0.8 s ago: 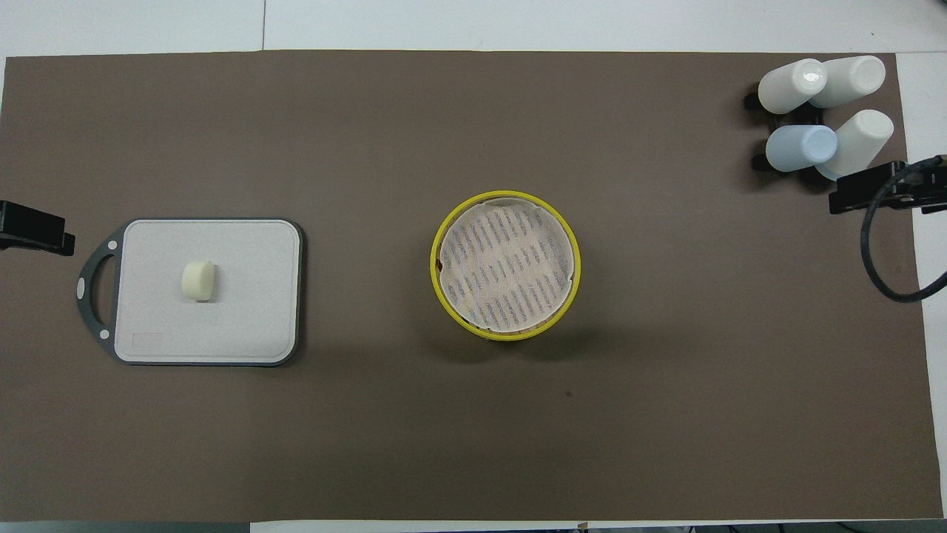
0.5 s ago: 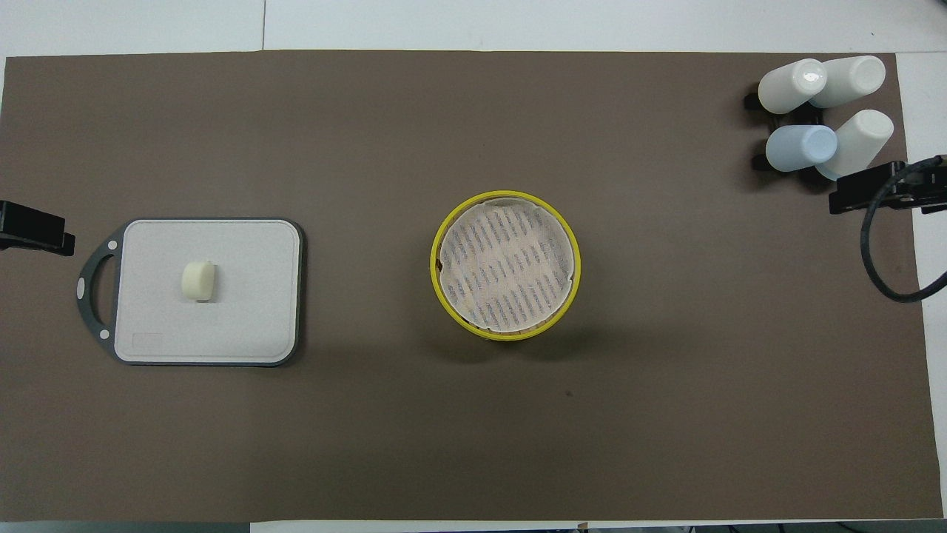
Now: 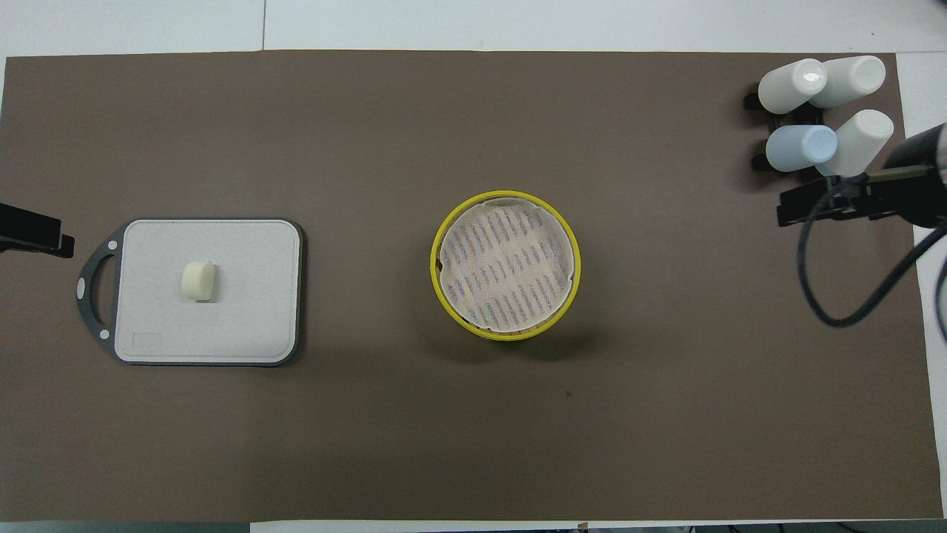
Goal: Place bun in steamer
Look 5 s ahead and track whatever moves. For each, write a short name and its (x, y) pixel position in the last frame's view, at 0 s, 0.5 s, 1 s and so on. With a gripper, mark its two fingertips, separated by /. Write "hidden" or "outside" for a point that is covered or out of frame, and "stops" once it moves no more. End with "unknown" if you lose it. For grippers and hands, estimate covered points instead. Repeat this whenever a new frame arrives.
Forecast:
small white bun: (198, 281) (198, 281) (198, 281) (200, 281) (202, 281) (203, 281) (246, 266) (352, 228) hidden hidden (485, 275)
yellow-rimmed steamer lid: (506, 265) (506, 265) (506, 265) (506, 265) (508, 265) (628, 250) (803, 232) (909, 233) (903, 238) (892, 235) hidden
robot's left gripper: (62, 246)/outside (78, 243)/outside (185, 274)/(126, 269) (219, 275)/(167, 267) (211, 276)/(160, 266) (223, 272)/(198, 268) (227, 253)/(218, 252) (416, 216)/(407, 219) (494, 259)/(482, 261) (508, 252)/(458, 264) (375, 227)/(313, 245)
robot's right gripper: (879, 211)/(793, 217) (551, 223)/(479, 217) (461, 243)/(401, 242) (464, 267)/(416, 267) (440, 266)/(435, 266) (548, 227)/(542, 227) (790, 232)/(783, 233) (845, 249)/(838, 250) (836, 254)/(829, 256) (831, 256)/(825, 258) (734, 226)/(727, 228)

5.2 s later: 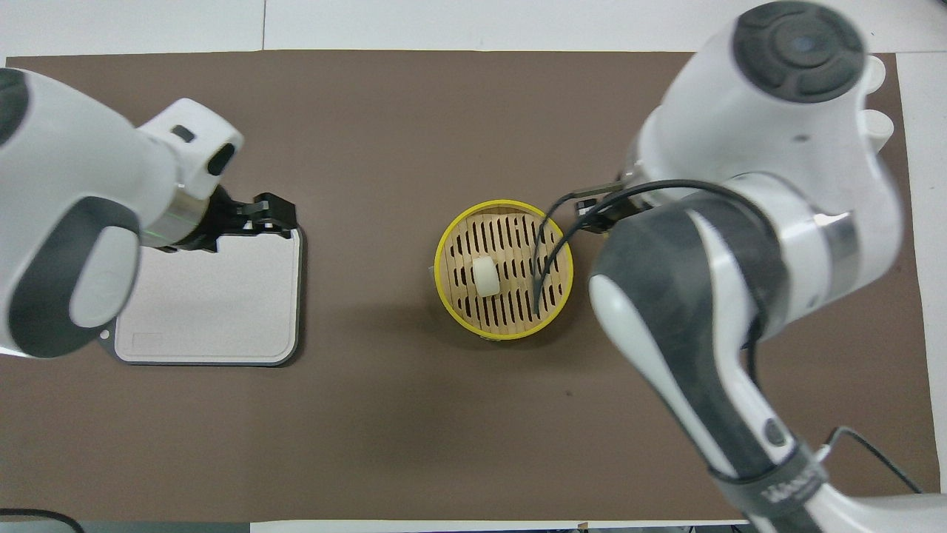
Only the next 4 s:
yellow-rimmed steamer lid: hidden (527, 262) (514, 263) (507, 264) stops
robot's left gripper: (238, 228)/(170, 241) (119, 242)/(41, 250) (112, 253)/(33, 261) (107, 249)/(29, 260) (90, 246)/(9, 255) (92, 246)/(11, 255) (96, 247)/(16, 255) (104, 261)/(26, 269) (103, 266)/(25, 273)
robot's right gripper: (569, 234)/(562, 234) (464, 258)/(458, 258) (442, 266)/(436, 266) (437, 269)/(432, 269) (439, 273)/(424, 272) (591, 209)/(521, 201) (844, 238)/(759, 233) (859, 238)/(774, 231) (916, 237)/(824, 232)

